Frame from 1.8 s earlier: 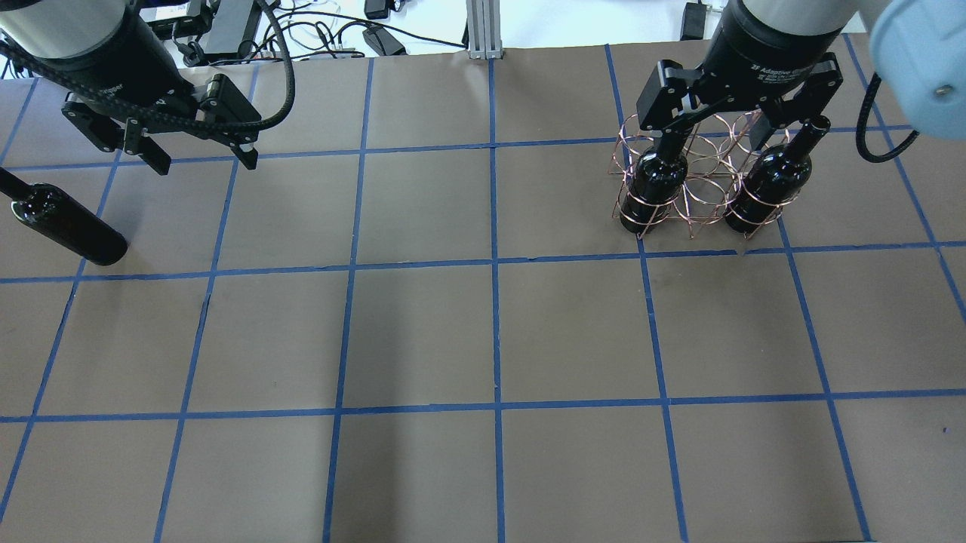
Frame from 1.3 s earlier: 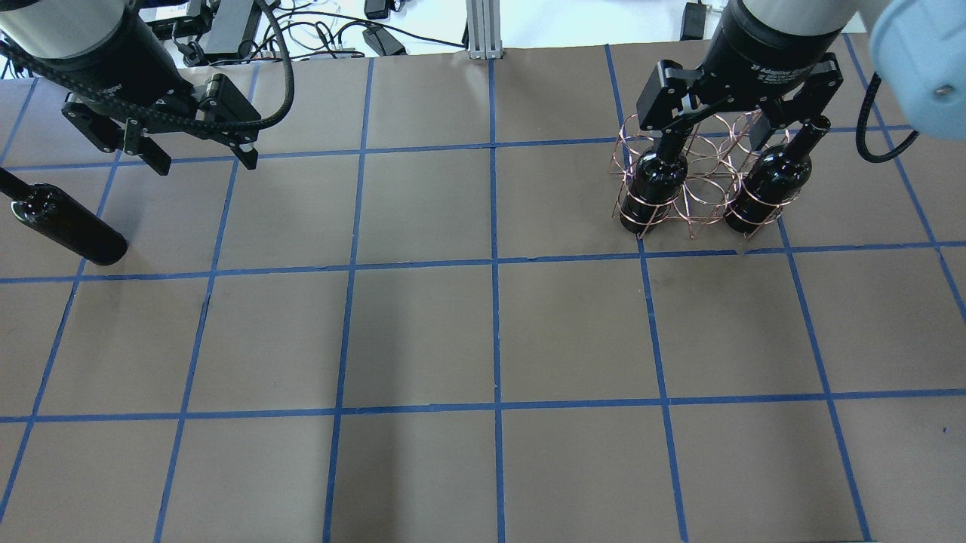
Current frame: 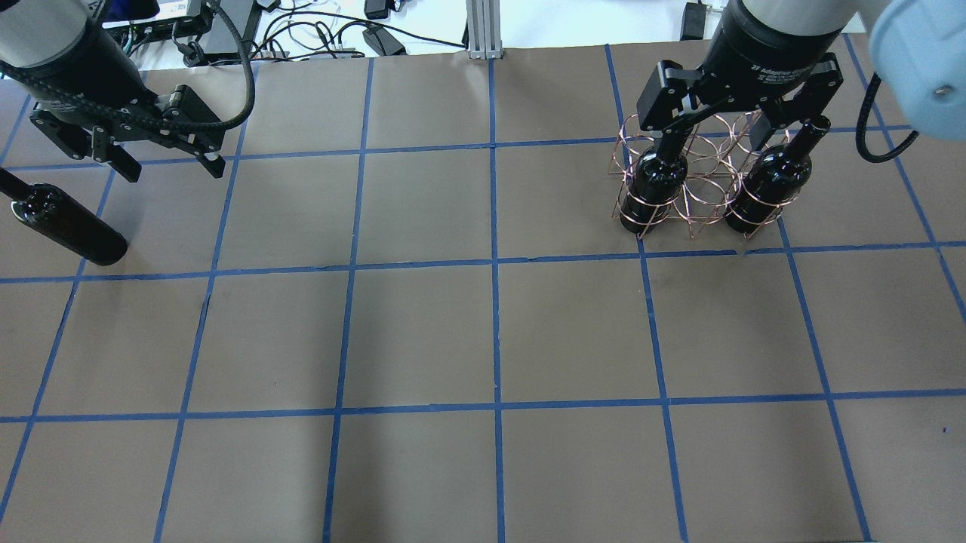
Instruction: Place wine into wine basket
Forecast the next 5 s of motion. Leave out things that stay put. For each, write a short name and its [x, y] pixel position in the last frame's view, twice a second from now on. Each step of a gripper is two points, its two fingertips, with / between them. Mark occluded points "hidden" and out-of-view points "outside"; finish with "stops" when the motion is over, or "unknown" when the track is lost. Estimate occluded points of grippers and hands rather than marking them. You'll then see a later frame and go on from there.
dark wine bottle: [63, 220] [63, 220] [63, 220] [63, 220] [63, 220] [63, 220] [63, 220] [65, 221] [78, 221] [138, 207] [199, 193]
robot's left gripper: [134, 169]/[212, 166] [31, 149]/[109, 146] outside/[13, 141] outside outside/[15, 163] outside/[29, 172] outside/[32, 180] outside/[32, 184] [13, 192]/[31, 192] [35, 159]/[55, 159] [146, 134]/[170, 132]

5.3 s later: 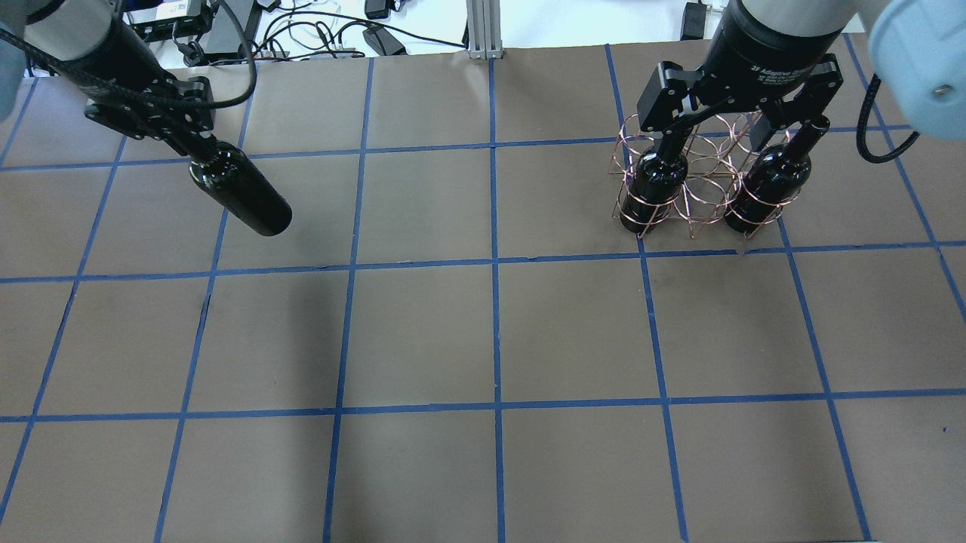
dark wine bottle: [237, 184] [313, 252] [341, 299] [347, 332] [349, 343] stops
robot's left gripper: [203, 158]/[227, 154] [276, 218]/[301, 213] [311, 279]/[335, 277] [315, 302]/[340, 300] [318, 305]/[342, 303] [309, 299]/[350, 295] [250, 239]/[326, 230] [104, 195]/[186, 182] [22, 195]/[105, 187] [19, 201]/[102, 196] [25, 201]/[107, 196]
robot's right gripper: [661, 147]/[751, 144] [661, 146]/[751, 144] [661, 146]/[751, 144] [661, 147]/[750, 144] [660, 146]/[750, 143] [658, 147]/[748, 145] [654, 147]/[743, 147] [562, 140]/[649, 149] [389, 208]/[465, 227] [299, 285]/[366, 308] [289, 311]/[348, 327]

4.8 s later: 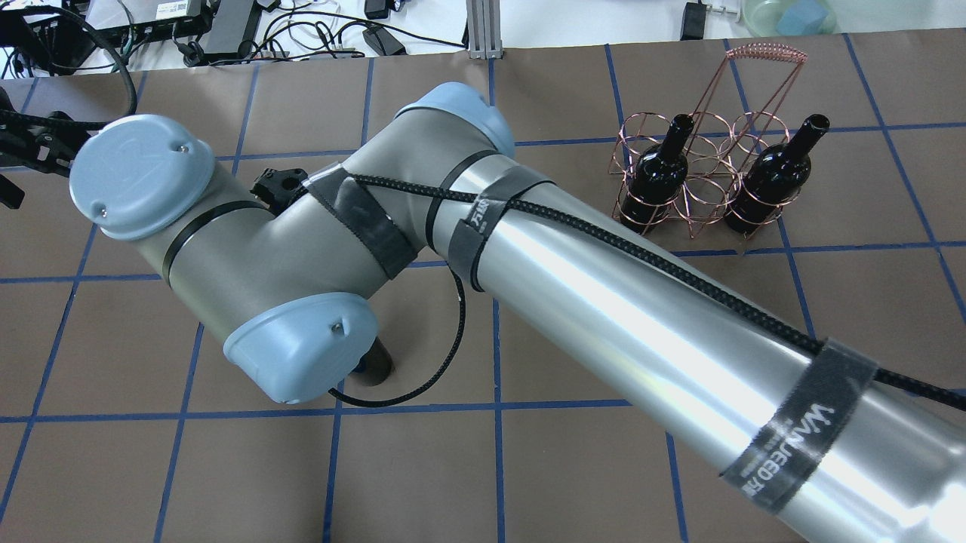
dark wine bottle: [349, 344] [349, 344] [349, 344] [349, 344] [370, 331] [451, 301] [573, 262] [696, 223] [765, 183] [754, 151] [747, 139]
robot's left gripper: [23, 202]/[105, 196] [26, 201]/[108, 195] [28, 201]/[109, 196] [29, 205]/[109, 199] [34, 203]/[114, 198] [57, 194]/[137, 191] [135, 186]/[218, 181] [174, 188]/[257, 183] [186, 185]/[269, 183] stops
robot's right gripper: [288, 301]/[351, 323] [300, 314]/[346, 325] [317, 312]/[353, 320] [320, 313]/[349, 319] [328, 304]/[351, 309] [432, 277]/[458, 282] [590, 240]/[619, 241] [735, 178]/[765, 177] [804, 111]/[835, 110] [786, 81]/[815, 79] [780, 70]/[807, 68]

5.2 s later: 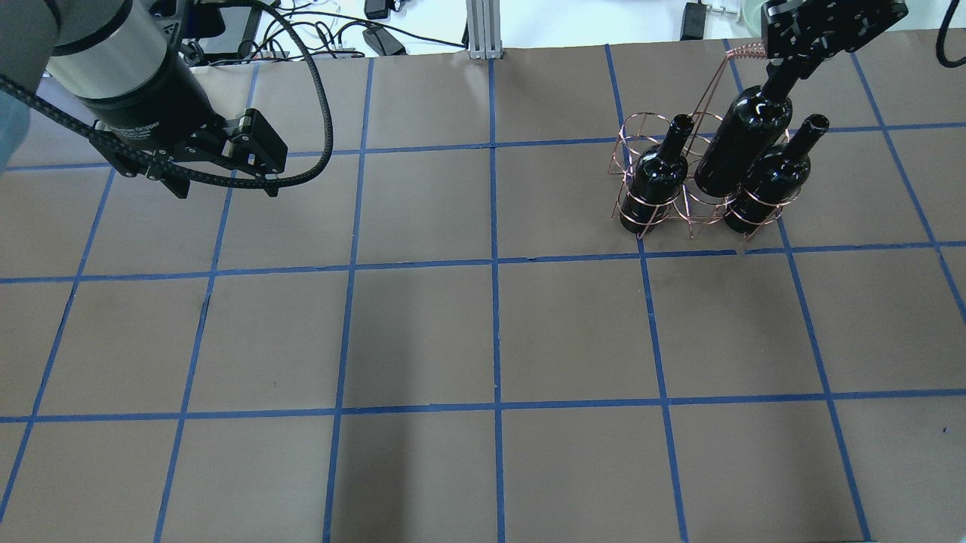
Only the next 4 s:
dark wine bottle: [746, 136] [743, 142] [726, 165] [719, 173] stops
robot's right gripper: [778, 70]/[805, 68] [768, 85]/[793, 83] [749, 108]/[773, 106] [743, 103]/[776, 100] [748, 82]/[827, 76] [718, 148]/[809, 145] [698, 187]/[789, 188] [684, 152]/[776, 152] [677, 152]/[768, 153]

